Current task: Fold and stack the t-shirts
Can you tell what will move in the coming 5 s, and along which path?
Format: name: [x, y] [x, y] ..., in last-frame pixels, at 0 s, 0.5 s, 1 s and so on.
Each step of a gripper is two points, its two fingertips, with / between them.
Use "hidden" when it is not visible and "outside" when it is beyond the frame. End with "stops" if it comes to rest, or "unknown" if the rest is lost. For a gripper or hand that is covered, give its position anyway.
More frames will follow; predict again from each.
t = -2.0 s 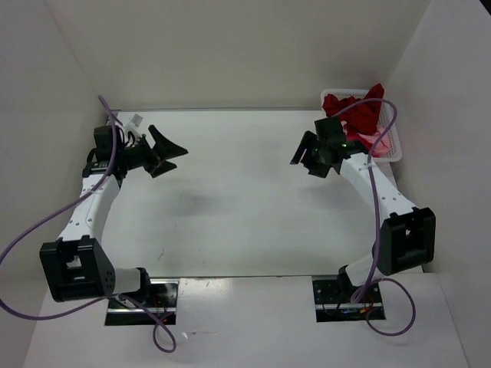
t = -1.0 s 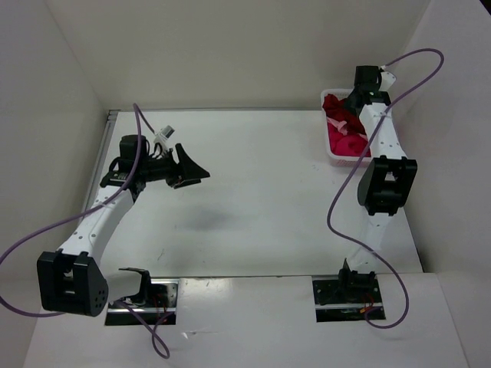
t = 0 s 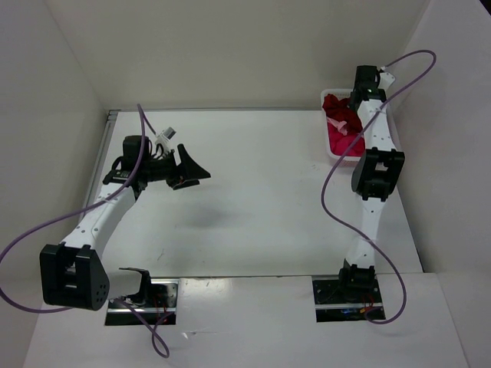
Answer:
dark red t-shirt: [353, 113] [353, 113] [353, 113] [351, 111] [354, 94] [267, 141] [216, 175] [226, 185] stops
robot's left gripper: [200, 181]/[210, 175] [200, 178]/[210, 172] [200, 178]/[210, 172] [200, 177]/[211, 169] [200, 155]/[210, 147] [178, 147]/[187, 135] [162, 154]/[174, 141] [195, 210]/[201, 206] [205, 232]/[215, 224] [208, 228]/[209, 227] [198, 202]/[198, 202]
robot's right gripper: [360, 111]/[360, 111] [371, 86]/[378, 91] [357, 121]/[362, 125] [365, 108]/[365, 108] [383, 3]/[383, 3] [285, 11]/[285, 11] [284, 152]/[285, 153] [300, 173]/[300, 173] [299, 176]/[304, 179] [300, 177]/[308, 182] [300, 179]/[312, 186]

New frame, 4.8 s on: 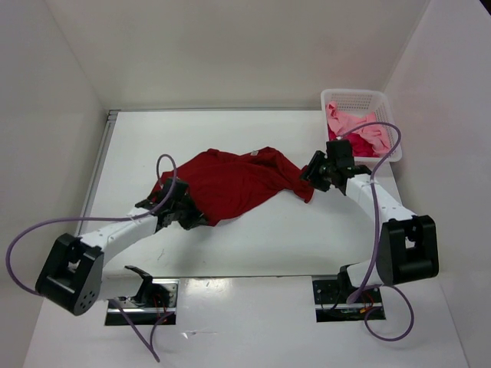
dark red t-shirt: [226, 184] [226, 183] [226, 183] [222, 184] [215, 175] [206, 136] [206, 142] [207, 178] [205, 182] [205, 182] [219, 171]
robot's left gripper: [208, 220]/[208, 220] [181, 196]/[181, 196] [177, 192]/[177, 192] [174, 170]/[174, 170] [175, 149]/[175, 149] [93, 24]/[93, 24] [125, 139]/[125, 139] [120, 167]/[122, 164] [137, 176]/[145, 166] [146, 175]/[153, 168] [167, 152]/[167, 152]
robot's right gripper: [300, 178]/[309, 184] [302, 180]/[315, 187] [292, 187]/[305, 194] [295, 199]/[308, 205] [291, 188]/[291, 188] [305, 9]/[305, 9] [287, 184]/[287, 184] [294, 213]/[300, 218] [265, 180]/[272, 183] [253, 162]/[268, 165] [258, 138]/[258, 138]

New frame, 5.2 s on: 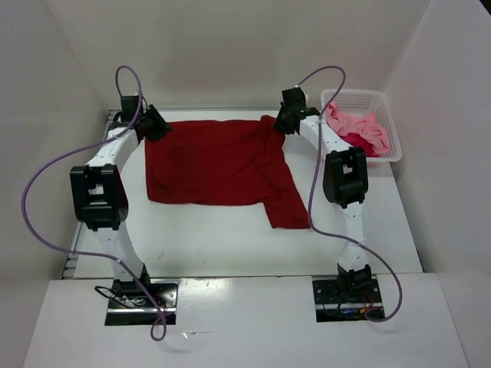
robot's left gripper: [166, 134]/[172, 129] [159, 182]/[169, 173] [161, 182]/[168, 175] [159, 181]/[165, 174] [165, 180]/[168, 177] [164, 178]/[164, 178] [155, 156]/[155, 156] [142, 151]/[142, 151] [150, 168]/[150, 168] [153, 169]/[153, 169] [161, 169]/[161, 169]
robot's right gripper: [274, 129]/[277, 130] [277, 141]/[288, 146] [277, 172]/[287, 177] [278, 170]/[289, 175] [278, 173]/[289, 178] [279, 173]/[290, 178] [297, 201]/[300, 203] [268, 225]/[283, 227] [260, 230]/[274, 228] [265, 229]/[274, 227] [265, 226]/[265, 226]

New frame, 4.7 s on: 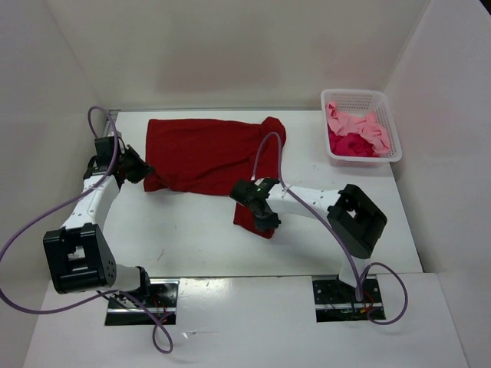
dark red t-shirt: [221, 163] [218, 156] [244, 114] [226, 139] [217, 130] [221, 100] [226, 125] [227, 166] [227, 168] [224, 162] [222, 158]
robot's left gripper: [153, 169]/[153, 169] [166, 164]/[166, 164] [110, 58]/[110, 58] [71, 22]/[71, 22] [116, 79]/[116, 79] [77, 24]/[77, 24] [136, 148]/[136, 148] [142, 189]/[142, 189] [139, 186]/[139, 186] [136, 178]/[136, 178] [137, 178]/[137, 178]
robot's right gripper: [267, 229]/[271, 229] [261, 208]/[261, 208] [339, 44]/[339, 44] [361, 3]/[361, 3] [298, 48]/[298, 48] outside [301, 168]/[301, 168] [305, 205]/[305, 205] [302, 186]/[302, 186] [296, 152]/[296, 152] [291, 144]/[291, 144]

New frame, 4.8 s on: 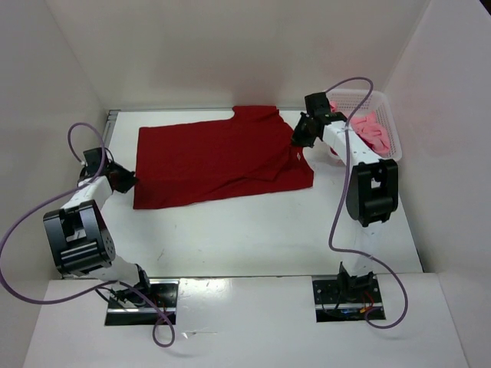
dark red t-shirt: [222, 158] [222, 158] [222, 158] [222, 158] [226, 164] [232, 173] [234, 177] stops
robot's left gripper: [137, 179]/[137, 179] [129, 176]/[133, 168] [142, 206]/[147, 197] [148, 205]/[148, 205] [146, 203]/[146, 203] [148, 213]/[148, 213] [144, 217]/[155, 197] [172, 198]/[173, 196] [178, 200]/[180, 198] [174, 199]/[176, 197] [171, 195]/[173, 194]
robot's right gripper: [292, 144]/[292, 144] [290, 141]/[296, 145] [305, 187]/[311, 190] [305, 187]/[309, 189] [311, 194]/[311, 194] [315, 211]/[315, 211] [314, 207]/[314, 208] [281, 204]/[287, 208] [278, 206]/[283, 209] [276, 196]/[276, 196] [254, 168]/[254, 168]

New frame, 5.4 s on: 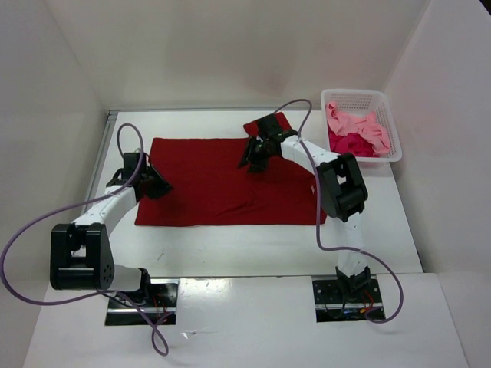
dark red t-shirt: [234, 177] [234, 177] [234, 179] [234, 184] [235, 188] stops
robot's left gripper: [169, 189]/[172, 187] [190, 197]/[192, 196] [183, 215]/[185, 214] [167, 215]/[170, 212] [164, 217]/[166, 215] [147, 153]/[154, 145] [148, 148]/[157, 142] [158, 145]/[158, 145] [157, 151]/[157, 151] stops
robot's right gripper: [239, 167]/[247, 171] [265, 197]/[265, 197] [272, 213]/[272, 213] [274, 217]/[274, 217] [275, 229]/[275, 229] [268, 185]/[270, 186] [264, 185]/[266, 186] [263, 184]/[267, 186] [269, 126]/[279, 130] [278, 122]/[290, 126] [281, 124]/[293, 128]

